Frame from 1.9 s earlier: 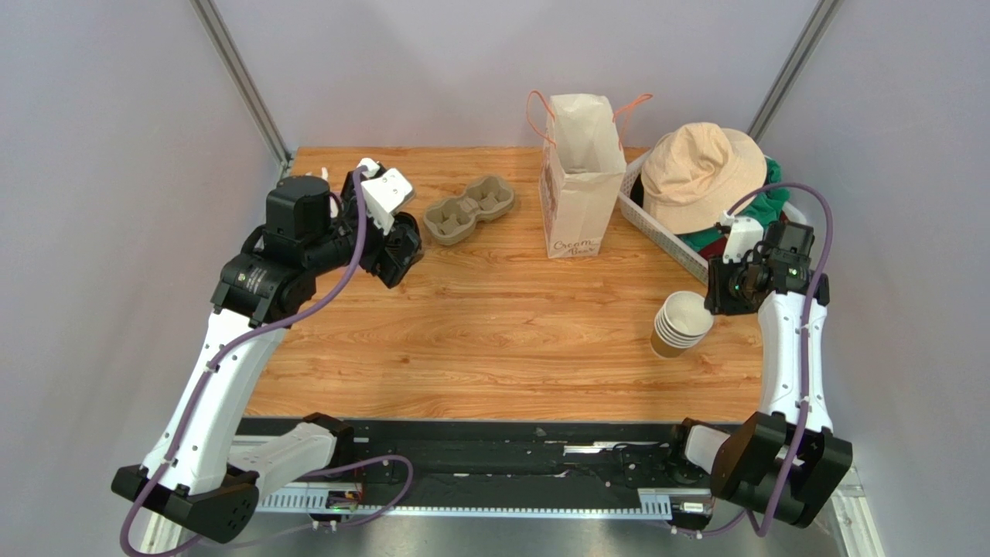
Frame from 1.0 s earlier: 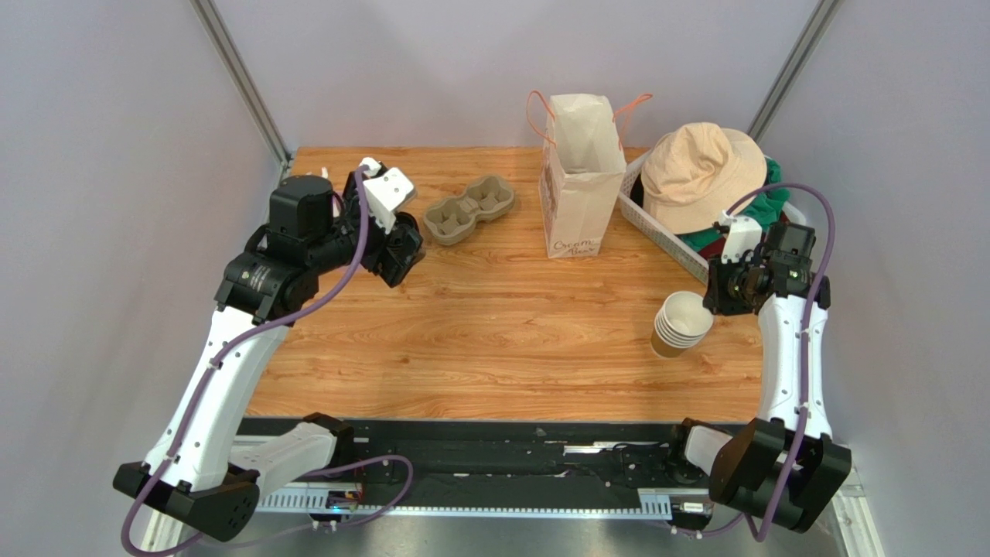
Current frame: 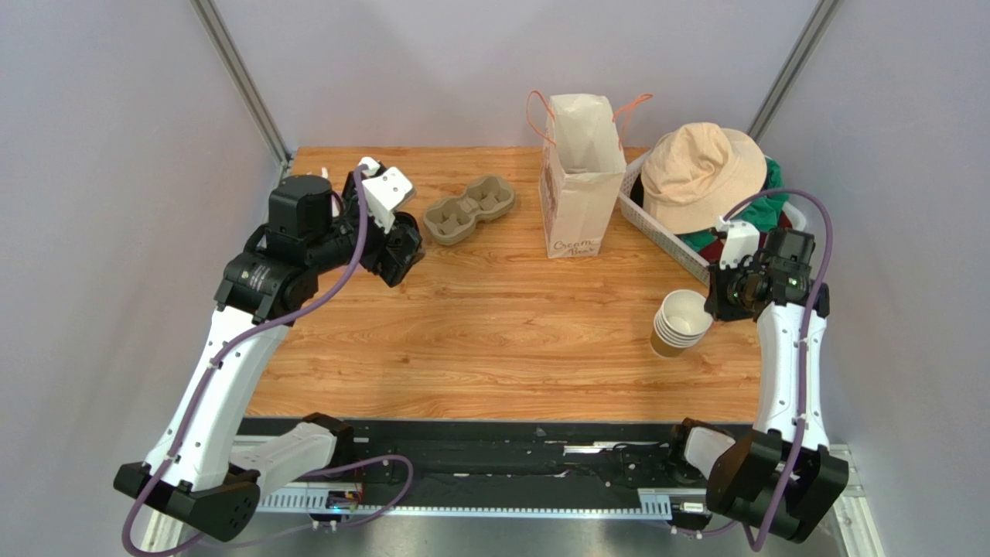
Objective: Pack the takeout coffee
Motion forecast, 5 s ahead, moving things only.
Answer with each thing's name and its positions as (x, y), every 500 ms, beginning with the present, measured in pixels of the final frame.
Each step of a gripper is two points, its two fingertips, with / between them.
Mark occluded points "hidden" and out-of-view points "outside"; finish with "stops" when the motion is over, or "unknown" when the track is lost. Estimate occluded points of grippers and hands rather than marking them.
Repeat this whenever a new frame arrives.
paper coffee cup: (684, 316) (688, 286) (660, 273) (561, 294) (504, 308) (486, 319) stops
robot's left gripper: (390, 215)/(424, 251) (390, 215)/(424, 251) (386, 214)/(422, 249) (364, 198)/(404, 230) (345, 206)/(388, 237) (341, 213)/(384, 242) (343, 214)/(386, 243) (350, 215)/(391, 245) (361, 214)/(399, 244) (382, 208)/(415, 237) (398, 221)/(423, 245)
robot's right gripper: (707, 308)/(708, 308) (717, 283)/(718, 283) (689, 252)/(690, 252) (577, 272)/(578, 272) (515, 286)/(515, 285) (494, 298)/(494, 298) (488, 306)/(504, 285) (514, 258)/(545, 217) (573, 239)/(614, 201) (571, 253)/(609, 216) (568, 257)/(605, 219)

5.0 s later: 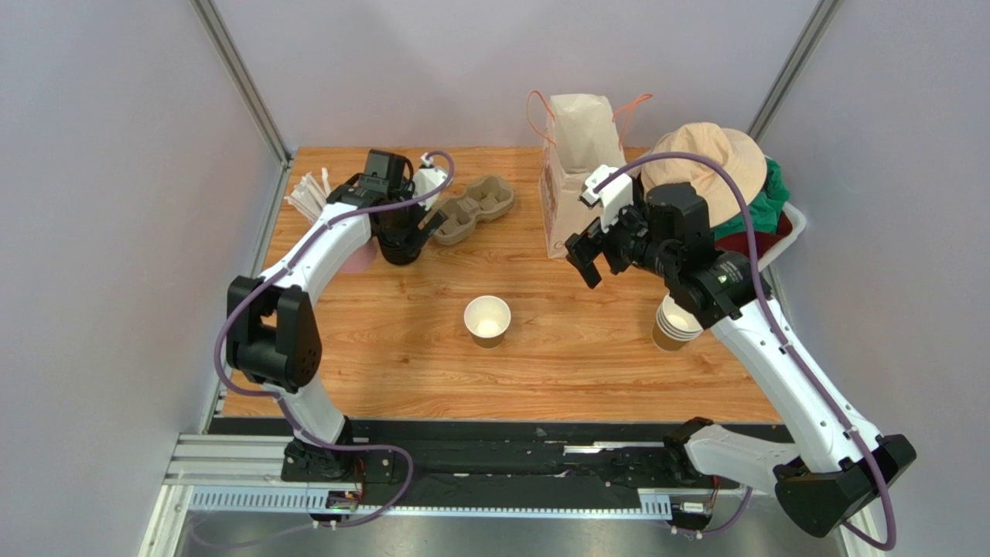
black cup lid: (398, 234) (398, 234) (398, 234) (398, 234) (398, 230) (400, 203) (414, 170) (442, 179) (443, 154) (440, 146) (438, 145)
robot's left gripper: (398, 221)/(423, 245) (401, 227)/(422, 246) (404, 235)/(419, 250) (408, 239)/(415, 246) (410, 235)/(413, 237) (419, 202)/(421, 204) (433, 208)/(434, 211) (441, 182)/(441, 182) (439, 152)/(438, 152) (435, 145)/(435, 145) (435, 145)/(434, 146)
robot's right gripper: (568, 257)/(605, 219) (568, 258)/(605, 221) (568, 259)/(604, 221) (568, 260)/(604, 223) (568, 261)/(603, 223) (564, 262)/(598, 223) (535, 222)/(562, 173) (503, 236)/(516, 181) (445, 212)/(455, 160) (441, 188)/(447, 162) (438, 179)/(443, 163)

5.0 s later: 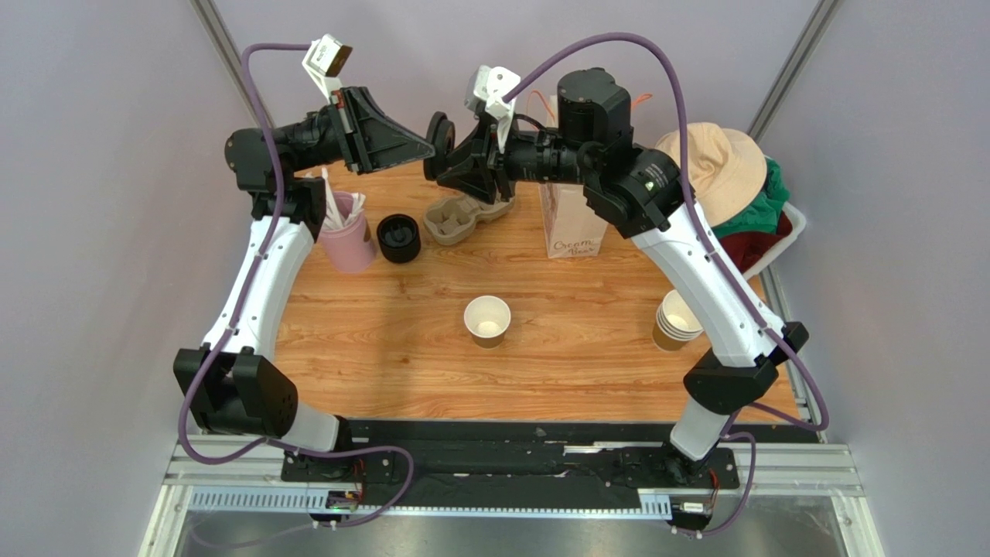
black cup lid: (438, 145) (433, 144) (435, 142) (442, 180) (469, 264) (478, 298) (480, 309) (475, 314) (481, 320) stops
robot's left gripper: (435, 145)/(434, 146) (434, 144)/(433, 144) (432, 143)/(431, 144) (399, 129)/(393, 132) (333, 147)/(346, 149) (297, 209)/(339, 216) (275, 216)/(318, 217) (277, 220)/(320, 222) stops
robot's right gripper: (438, 178)/(443, 162) (435, 169)/(437, 162) (436, 166)/(436, 165) (447, 204)/(447, 203) (484, 282)/(484, 281) (481, 316)/(481, 315) (503, 323)/(503, 322) (487, 319)/(487, 318) (494, 332)/(494, 331) (491, 324)/(491, 324) (501, 328)/(501, 327)

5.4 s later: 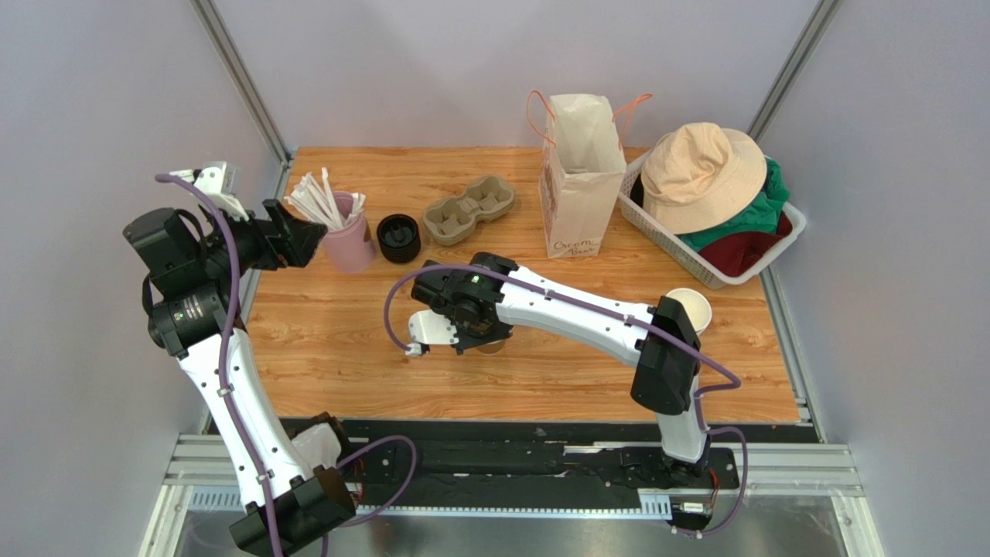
robot's left gripper: (283, 224)/(323, 225) (282, 225)/(323, 225) (282, 225)/(322, 226) (282, 225)/(322, 225) (285, 225)/(324, 226) (328, 227)/(363, 237) (360, 241)/(393, 251) (353, 242)/(389, 255) stops
robot's right gripper: (501, 328)/(501, 328) (498, 336)/(498, 335) (498, 337)/(498, 337) (495, 339)/(493, 331) (478, 312)/(473, 291) (543, 313)/(543, 291) (509, 339)/(506, 325) (489, 342)/(484, 324) (486, 340)/(482, 322) (490, 342)/(487, 326) (490, 340)/(487, 328)

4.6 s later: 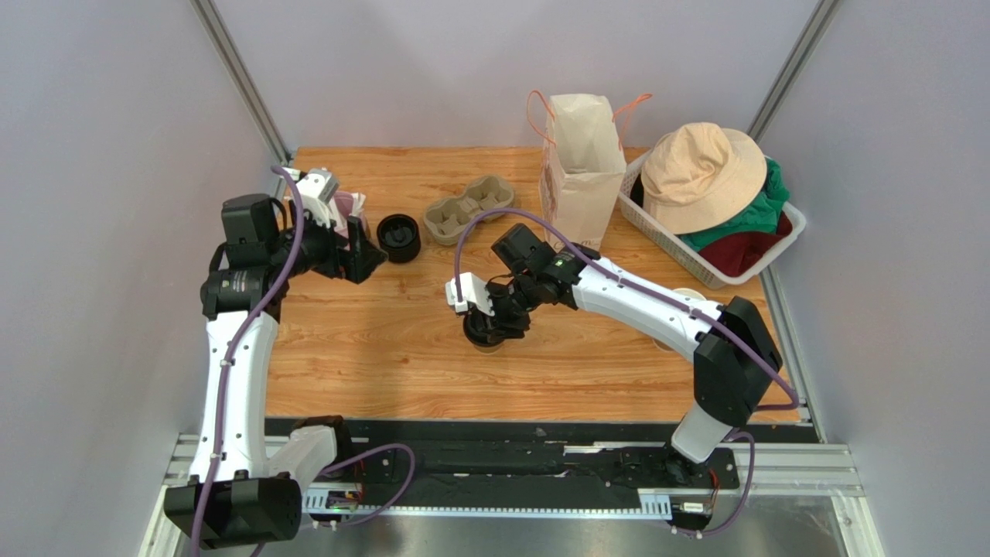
robot's left gripper: (349, 241)/(385, 253) (349, 242)/(385, 254) (348, 241)/(385, 253) (348, 241)/(385, 253) (349, 243)/(386, 256) (350, 244)/(386, 256) (350, 244)/(386, 256) (350, 244)/(386, 256) (364, 247)/(397, 261) (436, 277)/(461, 291) (466, 295)/(489, 308)
robot's right gripper: (490, 341)/(486, 326) (489, 340)/(487, 330) (488, 338)/(487, 335) (487, 336)/(487, 334) (485, 332)/(485, 330) (483, 328)/(483, 326) (482, 331)/(482, 329) (483, 336)/(483, 324) (490, 308)/(492, 284) (546, 307)/(556, 287) (551, 320)/(560, 300)

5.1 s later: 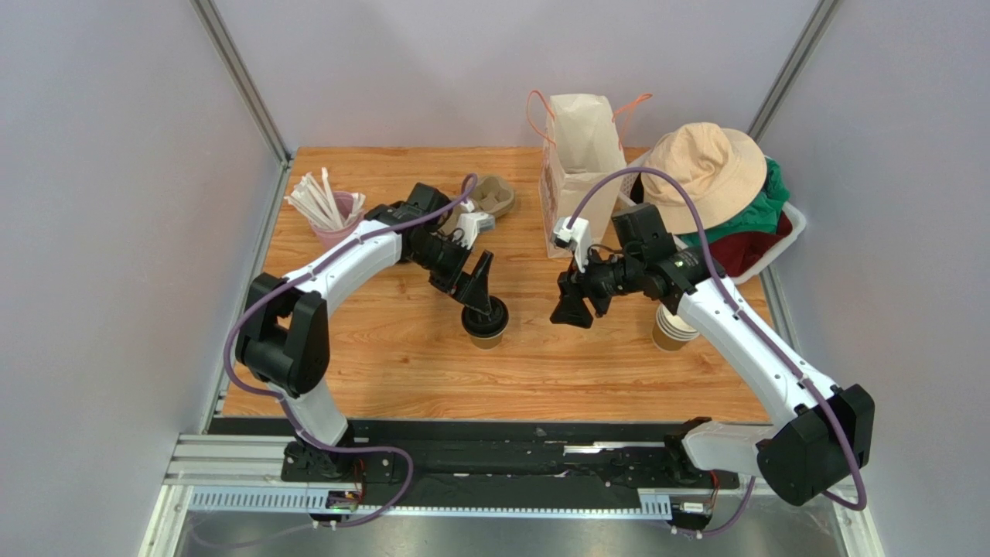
robot's right gripper: (551, 320)/(560, 300) (551, 321)/(559, 301) (550, 321)/(558, 302) (538, 320)/(546, 306) (521, 328)/(529, 323) (511, 319)/(517, 318) (508, 312)/(513, 311) (506, 310)/(510, 309) (514, 311)/(518, 309) stops

